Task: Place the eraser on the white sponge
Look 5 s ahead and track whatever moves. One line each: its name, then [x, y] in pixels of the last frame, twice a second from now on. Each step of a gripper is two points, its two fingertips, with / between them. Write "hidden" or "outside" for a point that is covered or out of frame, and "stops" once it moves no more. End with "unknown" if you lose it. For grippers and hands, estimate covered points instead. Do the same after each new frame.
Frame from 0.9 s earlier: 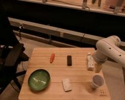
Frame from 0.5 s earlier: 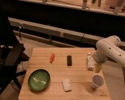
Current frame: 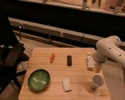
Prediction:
robot's right gripper: [96, 72]/[93, 58] [96, 72]/[93, 58] [96, 72]/[93, 58] [93, 70]/[89, 56] [92, 69]/[87, 56] [89, 68]/[84, 55] [86, 67]/[81, 55] [84, 67]/[79, 54] [83, 66]/[77, 54] [81, 65]/[75, 54] [80, 64]/[73, 54]

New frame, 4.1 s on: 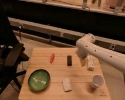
robot's right gripper: [82, 66]/[76, 54] [81, 65]/[75, 54] [80, 64]/[73, 54] [79, 64]/[71, 54] [78, 64]/[70, 55] [77, 64]/[69, 56] [76, 64]/[67, 56] [76, 64]/[66, 57] [75, 64]/[65, 58] [75, 64]/[65, 58] [75, 64]/[65, 59]

